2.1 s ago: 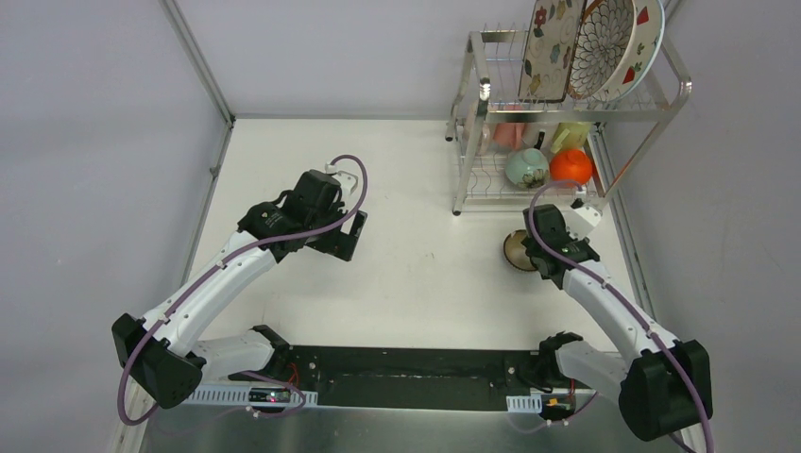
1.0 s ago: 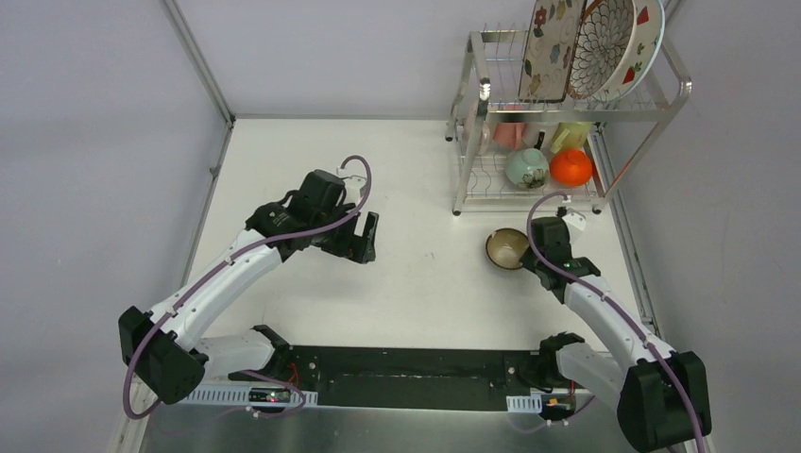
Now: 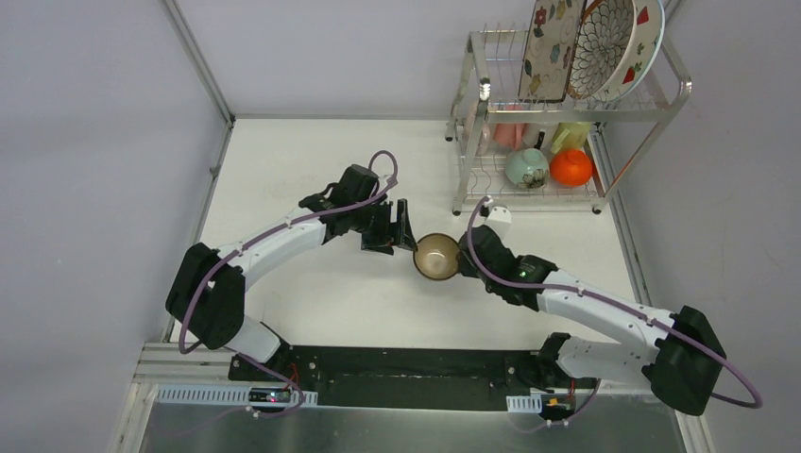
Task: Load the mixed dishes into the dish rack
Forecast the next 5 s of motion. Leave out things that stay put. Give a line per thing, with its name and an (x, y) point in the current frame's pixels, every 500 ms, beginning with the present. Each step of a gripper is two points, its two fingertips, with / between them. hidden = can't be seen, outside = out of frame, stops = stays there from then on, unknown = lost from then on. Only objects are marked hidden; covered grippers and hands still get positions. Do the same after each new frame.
brown bowl: (437, 257) (421, 253) (415, 256) (417, 250) (420, 244) (424, 244) (432, 246) (454, 249) (476, 251) (493, 236) (503, 221)
robot's left gripper: (396, 250)/(418, 247) (406, 256)/(409, 256) (401, 260)/(402, 260) (409, 251)/(410, 251) (409, 249)/(410, 249) (412, 249)/(413, 248) (408, 250)/(418, 246) (394, 256)/(421, 250) (375, 236)/(405, 242) (337, 240)/(370, 254) (333, 241)/(366, 255)
robot's right gripper: (460, 255)/(460, 255) (445, 251)/(446, 251) (424, 248)/(450, 251) (431, 235)/(451, 242) (426, 245)/(440, 253) (425, 245)/(435, 252) (432, 246)/(442, 255) (446, 246)/(457, 256) (472, 250)/(484, 260) (490, 238)/(508, 248) (503, 214)/(526, 223)

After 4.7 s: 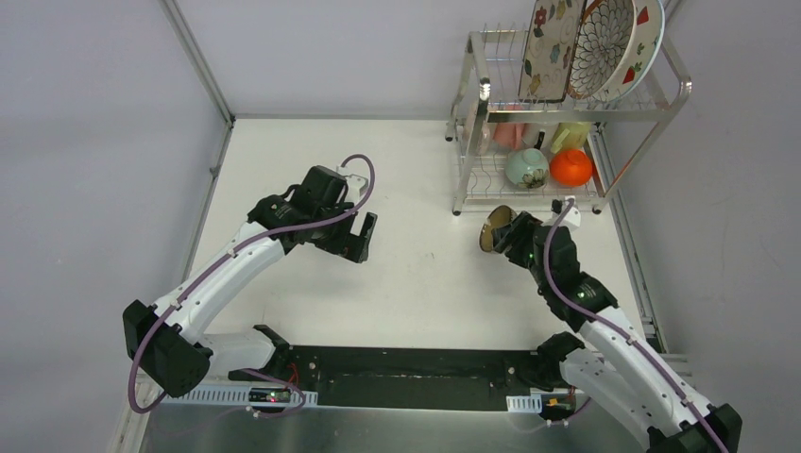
brown bowl: (499, 230) (504, 216) (508, 212) (512, 221) (511, 225) (491, 236) (467, 249) (443, 262) (419, 257) (401, 251) (392, 242)
robot's left gripper: (334, 242)/(367, 256) (333, 240)/(366, 255) (329, 239)/(363, 255) (327, 239)/(361, 254) (322, 238)/(356, 253) (326, 240)/(357, 254) (339, 240)/(366, 251) (370, 239)/(393, 243) (386, 243)/(403, 244) (386, 249)/(387, 249) (375, 243)/(376, 243)
robot's right gripper: (495, 230)/(516, 239) (508, 202)/(531, 210) (519, 177)/(524, 177) (520, 200)/(531, 203) (530, 223)/(545, 232) (528, 236)/(530, 238) (511, 244)/(512, 244) (464, 262)/(465, 262) (433, 252)/(433, 252) (419, 250)/(423, 250) (393, 243)/(422, 248)

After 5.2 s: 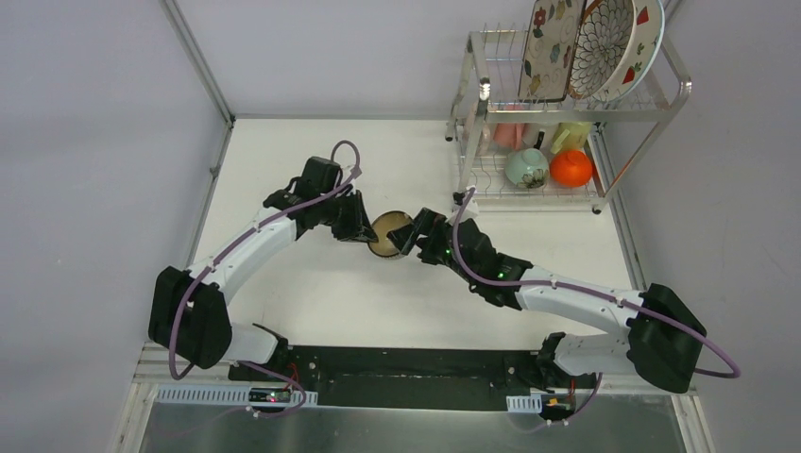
brown bowl: (390, 234) (394, 233) (397, 229) (398, 229) (401, 232) (411, 242) (437, 239) (472, 230) (503, 216) (507, 195) (503, 178)
robot's left gripper: (378, 237)/(379, 237) (383, 239)/(384, 238) (386, 235)/(387, 234) (387, 236)/(388, 235) (389, 242)/(390, 240) (389, 251)/(394, 247) (378, 260)/(399, 244) (359, 253)/(386, 248) (349, 254)/(377, 255) stops
robot's right gripper: (389, 234)/(415, 241) (382, 233)/(407, 240) (381, 231)/(406, 240) (392, 232)/(411, 239) (395, 235)/(413, 242) (406, 243)/(424, 251) (427, 244)/(444, 253) (469, 229)/(485, 242) (500, 214)/(517, 229) (503, 190)/(520, 205) (497, 176)/(516, 188)

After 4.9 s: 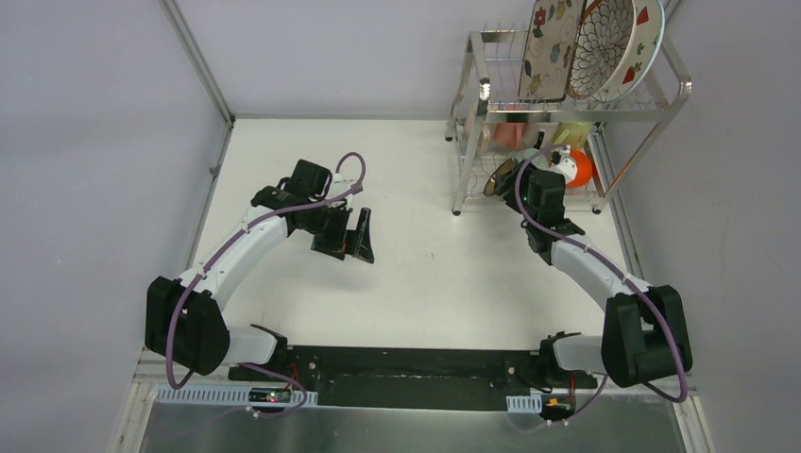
brown bowl: (503, 179) (501, 174) (499, 172) (496, 171) (494, 170) (495, 170) (496, 170) (497, 170) (497, 170) (495, 171) (484, 173)
robot's left gripper: (347, 255)/(375, 258) (347, 254)/(375, 257) (347, 253)/(374, 257) (346, 253)/(374, 257) (346, 253)/(374, 257) (346, 253)/(374, 257) (346, 253)/(374, 257) (339, 250)/(369, 255) (331, 250)/(362, 255) stops
robot's right gripper: (499, 177)/(517, 190) (494, 172)/(515, 180) (495, 171)/(518, 175) (491, 172)/(515, 170) (486, 172)/(512, 170) (483, 171)/(509, 171) (492, 177)/(517, 178) (518, 179)/(524, 181) (526, 177)/(526, 177) (515, 167)/(515, 167) (498, 160)/(498, 160)

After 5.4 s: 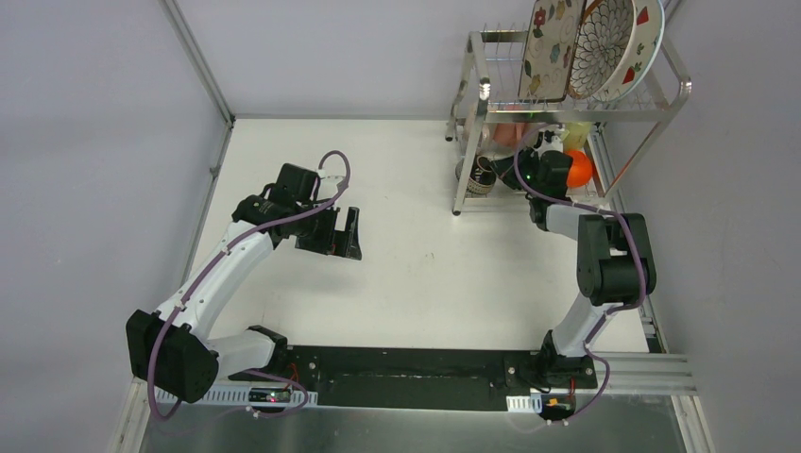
robot's left gripper: (331, 249)/(362, 254) (331, 249)/(362, 254) (331, 249)/(362, 254) (331, 249)/(362, 254) (331, 249)/(362, 254) (331, 249)/(362, 254) (331, 249)/(362, 254) (329, 249)/(361, 254) (368, 212)/(384, 207) (407, 166)/(415, 163) (437, 159)/(450, 157)
robot's right gripper: (491, 162)/(491, 162) (486, 163)/(486, 163) (469, 164)/(469, 164) (468, 175)/(468, 175) (471, 178)/(471, 178) (478, 175)/(478, 175) (468, 163)/(468, 163) (481, 169)/(482, 169) (485, 183)/(498, 193) (491, 195)/(513, 206) (491, 216)/(514, 228)

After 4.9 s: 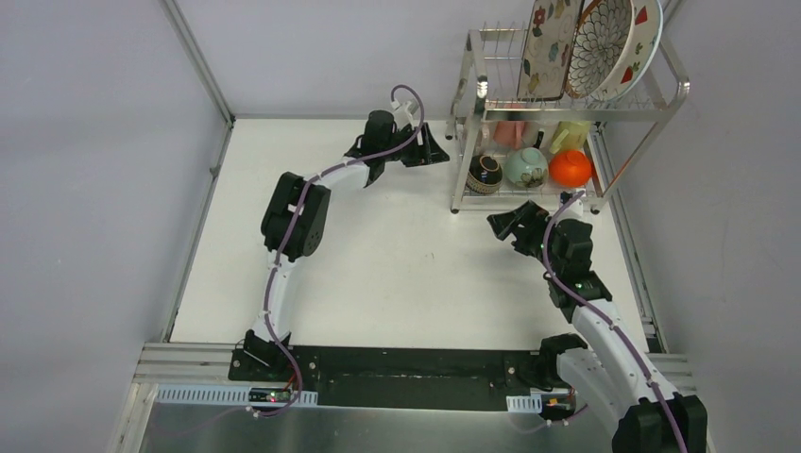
robot's left gripper: (435, 157)/(448, 155) (441, 173)/(452, 170) (439, 171)/(452, 168) (441, 158)/(455, 156) (453, 165)/(465, 165) (453, 169)/(461, 169) (445, 176)/(455, 175) (425, 171)/(437, 169) (425, 173)/(437, 170) (425, 173)/(437, 170) (430, 167)/(440, 163)
robot's right gripper: (490, 216)/(512, 228) (494, 198)/(518, 213) (495, 168)/(518, 181) (483, 162)/(503, 175) (486, 159)/(501, 171) (477, 149)/(490, 158) (478, 162)/(500, 161) (478, 178)/(503, 163) (472, 188)/(496, 164) (467, 186)/(488, 158) (466, 180)/(486, 157)

